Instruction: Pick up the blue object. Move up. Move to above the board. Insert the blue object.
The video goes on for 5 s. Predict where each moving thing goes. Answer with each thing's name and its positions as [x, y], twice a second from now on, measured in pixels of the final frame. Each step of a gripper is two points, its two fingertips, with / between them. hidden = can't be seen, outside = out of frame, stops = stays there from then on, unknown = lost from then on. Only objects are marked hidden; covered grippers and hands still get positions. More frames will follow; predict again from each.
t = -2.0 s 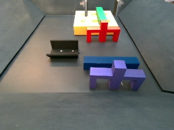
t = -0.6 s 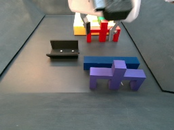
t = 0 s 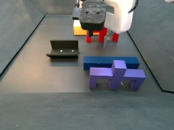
gripper: [90, 36]/[104, 46] [93, 40]/[103, 52] [97, 45]/[104, 58] [106, 48]/[111, 61] [114, 52]/[119, 65] [116, 54]/[123, 68] [117, 55]/[122, 69] [117, 56]/[123, 70] [117, 56]/[123, 70] [118, 59]/[120, 65] [119, 60]/[122, 66]

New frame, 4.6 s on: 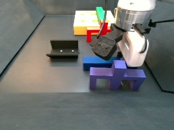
blue rectangular bar: [111, 64] [110, 63] [109, 62] [109, 57] [116, 34] hidden hidden hidden hidden hidden hidden
gripper: [118, 59]/[121, 66] [119, 60]/[121, 66] [117, 60]/[119, 66] [118, 54]/[120, 61] [126, 29]/[129, 35] outside outside outside outside outside outside

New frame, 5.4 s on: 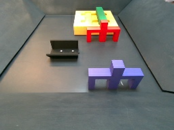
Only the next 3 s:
blue rectangular bar: hidden [92, 1] [91, 6] [90, 13] [89, 14] stops
gripper: outside outside [87, 3]/[94, 3] [87, 10]/[93, 10] [86, 11]/[92, 10] stops

